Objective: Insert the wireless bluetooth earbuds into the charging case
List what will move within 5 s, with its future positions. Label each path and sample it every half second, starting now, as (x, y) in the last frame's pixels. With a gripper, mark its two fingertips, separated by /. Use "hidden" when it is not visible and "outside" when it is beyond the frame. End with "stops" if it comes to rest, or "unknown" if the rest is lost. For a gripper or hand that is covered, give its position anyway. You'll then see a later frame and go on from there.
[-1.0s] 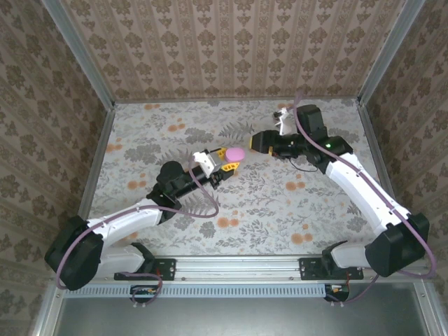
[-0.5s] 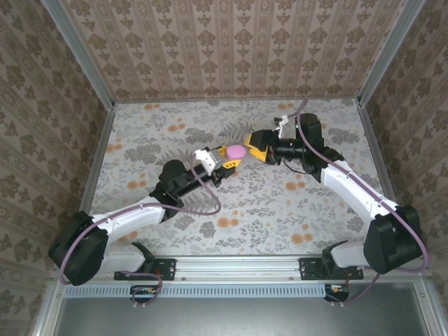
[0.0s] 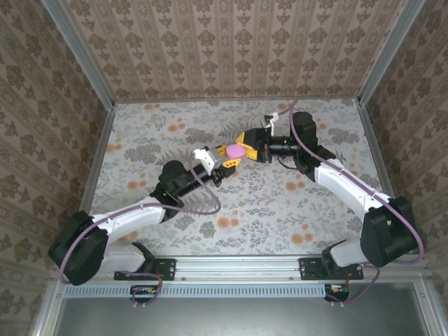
pink charging case: (235, 151) (234, 150) (234, 150) (235, 149) (237, 167) (231, 178) stops
robot's left gripper: (233, 151)/(238, 158) (233, 149)/(238, 156) (233, 148)/(240, 158) (226, 147)/(238, 163) (202, 149)/(217, 163) (199, 151)/(215, 165) (198, 151)/(214, 165) (197, 151)/(215, 166) (168, 146)/(194, 154) (128, 156)/(156, 155) (132, 166)/(158, 166)
robot's right gripper: (236, 142)/(239, 150) (234, 150)/(235, 156) (234, 151)/(235, 155) (236, 149)/(238, 152) (237, 165)/(240, 168) (228, 180)/(232, 183) (225, 176)/(231, 179) (230, 173)/(248, 179) (286, 145)/(313, 147) (304, 157)/(330, 159) (299, 159)/(324, 159)

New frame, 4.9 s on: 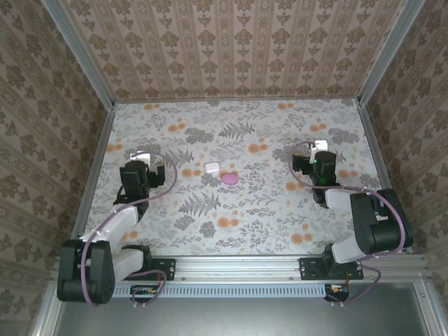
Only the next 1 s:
robot's left gripper: (131, 168)/(156, 167) (138, 161)/(163, 162) (137, 162)/(161, 162)

